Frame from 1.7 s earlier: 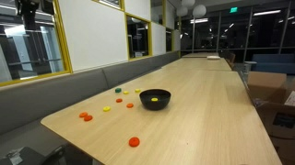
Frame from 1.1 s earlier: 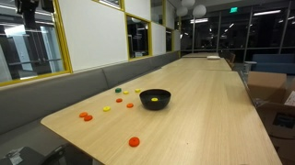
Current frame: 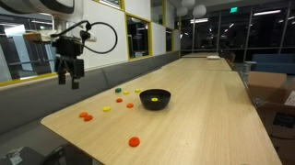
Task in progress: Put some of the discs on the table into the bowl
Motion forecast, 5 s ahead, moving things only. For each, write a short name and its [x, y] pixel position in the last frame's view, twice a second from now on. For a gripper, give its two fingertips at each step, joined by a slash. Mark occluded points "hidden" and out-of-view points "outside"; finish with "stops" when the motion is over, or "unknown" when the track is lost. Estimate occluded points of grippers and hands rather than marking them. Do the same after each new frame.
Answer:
red disc: [88, 118] [88, 118] [88, 118] [88, 118] [88, 118] [88, 118] [88, 118] [88, 118] [89, 118] [95, 107] [110, 92]
gripper: [76, 89]/[63, 85] [76, 104]/[64, 99] [69, 117]/[50, 115] [71, 116]/[51, 116] [76, 116]/[57, 116] [88, 114]/[70, 114] [95, 118]/[79, 117] [99, 118]/[84, 117] [95, 118]/[87, 118] [96, 112]/[89, 112] [115, 86]/[108, 86]

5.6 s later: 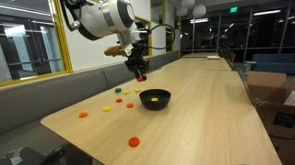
red disc: [140, 79] [146, 91] [150, 100] hidden hidden hidden hidden hidden hidden hidden hidden
gripper: [145, 80]/[139, 79] [147, 92]/[142, 90] [149, 97]/[142, 93] [130, 93]/[120, 89] [95, 102]/[83, 99] [84, 111]/[71, 108] [83, 115]/[70, 111] [85, 117]/[72, 115] [89, 116]/[76, 114] [88, 115]/[81, 114] [91, 113]/[85, 112]

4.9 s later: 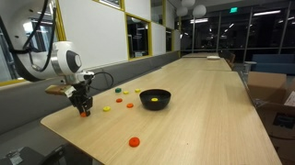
orange disc: [84, 114] [102, 99] hidden hidden hidden hidden hidden hidden hidden hidden hidden
gripper: [88, 114]/[83, 114] [104, 100]/[99, 99] [131, 82]/[126, 81] [149, 84]/[145, 82] [152, 91]/[144, 87] [135, 90]/[126, 85] [111, 96]/[102, 92] [101, 110]/[91, 105] [104, 112]/[94, 108] [110, 111]/[100, 108] [112, 111]/[102, 107]

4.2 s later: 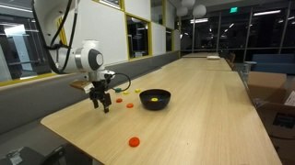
yellow disc: [106, 109] [106, 109] [106, 109] [107, 107] [116, 98] [136, 87] [151, 89] hidden hidden hidden hidden
gripper: [107, 112]/[97, 108] [112, 111]/[102, 107] [112, 112]/[103, 108] [109, 110]/[105, 108] [117, 98]/[113, 97] [141, 86]/[136, 85] [156, 92]/[150, 90] [155, 91]/[144, 87] [132, 87]/[122, 84] [122, 93]/[113, 90] [122, 97]/[113, 93]

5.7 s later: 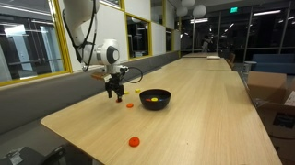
red disc: [119, 100] [119, 100] [119, 100] [119, 100] [120, 99] [131, 91] [148, 90] [154, 97] [151, 100] stops
gripper: [120, 101]/[111, 98] [119, 104]/[110, 101] [121, 103]/[112, 100] [123, 102]/[116, 99] [123, 100]/[120, 99] [134, 92]/[130, 91] [153, 84]/[149, 83] [160, 88]/[153, 86] [143, 91]/[135, 87] [128, 97]/[121, 92] [131, 102]/[124, 97]

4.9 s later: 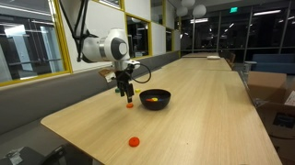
gripper: [130, 102]/[123, 96] [132, 106]/[125, 100] [132, 108]/[124, 102] [130, 108]/[126, 104] [130, 104]/[126, 101] [136, 89]/[132, 87] [149, 91]/[145, 89] [153, 95]/[145, 89] [142, 101]/[141, 93] [122, 115]/[129, 104] [120, 122]/[133, 110]

